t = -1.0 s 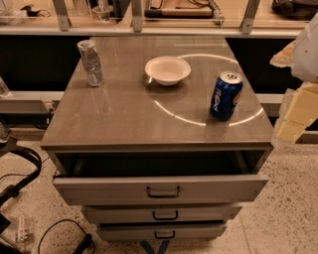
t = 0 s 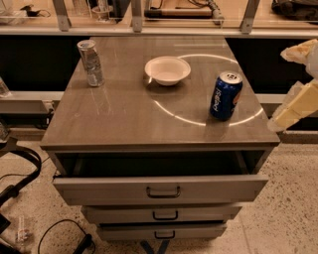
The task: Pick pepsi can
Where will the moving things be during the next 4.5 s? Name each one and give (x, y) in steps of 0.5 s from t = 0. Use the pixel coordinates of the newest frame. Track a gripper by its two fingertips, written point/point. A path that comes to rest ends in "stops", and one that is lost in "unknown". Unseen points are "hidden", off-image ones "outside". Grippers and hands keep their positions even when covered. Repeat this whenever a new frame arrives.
blue pepsi can: (226, 96) (226, 96) (226, 96) (226, 96) (226, 96) (226, 96) (225, 95) (224, 94) (223, 94) (208, 76)
robot gripper: (282, 54)/(270, 126) (278, 52)/(260, 116) (272, 63)/(253, 117) (261, 66)/(246, 116) (251, 69)/(238, 115) (236, 68)/(226, 108) (221, 71)/(215, 96) (220, 72)/(213, 95) (220, 72)/(212, 93) (204, 51)/(195, 77)

